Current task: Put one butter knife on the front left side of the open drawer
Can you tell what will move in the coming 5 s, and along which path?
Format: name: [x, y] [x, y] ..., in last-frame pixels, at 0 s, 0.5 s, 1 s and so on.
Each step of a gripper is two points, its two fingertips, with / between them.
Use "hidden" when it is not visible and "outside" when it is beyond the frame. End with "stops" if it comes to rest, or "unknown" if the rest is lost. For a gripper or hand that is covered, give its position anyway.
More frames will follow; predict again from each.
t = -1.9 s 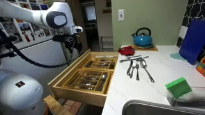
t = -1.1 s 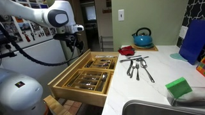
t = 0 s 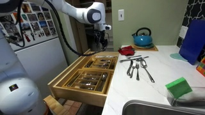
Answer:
silver butter knife: [131, 60] [131, 60] [131, 60] [131, 60] [131, 60] [131, 60] [131, 59] [131, 58] [127, 55] [113, 50] [93, 51]
gripper: [104, 51]/[98, 48] [113, 56]/[107, 53] [115, 55]/[109, 52] [121, 58]/[115, 55] [123, 60]/[118, 57] [124, 61]/[119, 58] [124, 62]/[121, 60] [124, 61]/[123, 60] [123, 57]/[121, 56] [110, 53]/[108, 52] [90, 54]/[88, 54]

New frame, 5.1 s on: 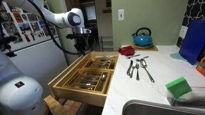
silver butter knife: [87, 52] [78, 53] [81, 53] [84, 53] [86, 54] [88, 57] [90, 59] [92, 62] [90, 64] stops
gripper: [85, 55]/[83, 55] [75, 57]/[73, 57] [76, 57]/[74, 56] [81, 56]/[79, 55] [83, 58]/[81, 57] [86, 60]/[84, 59] [88, 61]/[87, 61] [89, 63]/[87, 62] [90, 64]/[88, 64] [92, 62]/[87, 61] [94, 51]/[87, 50]

